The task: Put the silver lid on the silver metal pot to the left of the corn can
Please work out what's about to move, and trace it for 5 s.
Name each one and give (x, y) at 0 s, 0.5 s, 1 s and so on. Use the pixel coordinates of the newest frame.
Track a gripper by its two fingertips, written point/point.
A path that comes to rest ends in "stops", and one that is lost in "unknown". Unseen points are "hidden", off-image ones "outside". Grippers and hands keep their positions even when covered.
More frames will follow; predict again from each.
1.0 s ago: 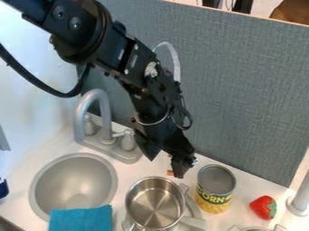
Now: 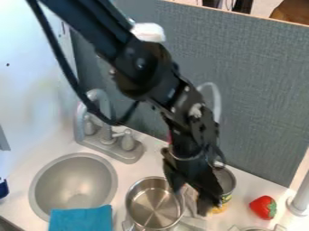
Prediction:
silver pot lid: hidden hidden hidden hidden hidden hidden hidden hidden (244, 223) (196, 209) (174, 199)
black robot gripper: (176, 192)/(202, 216) (204, 215)/(232, 228) (226, 224)/(255, 229) outside outside outside outside outside (239, 226)/(250, 229) (190, 211)/(200, 217) (168, 197)/(177, 203)

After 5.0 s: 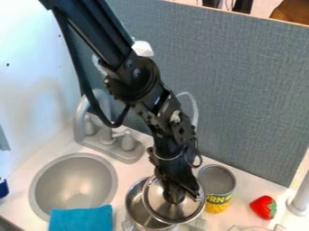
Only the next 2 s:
silver pot lid: (174, 199) (161, 198) (154, 203) stops
black robot gripper: (168, 197)/(177, 203) (155, 196)/(163, 201) (149, 201)/(157, 206) (142, 207)/(159, 215) (139, 211)/(160, 220)

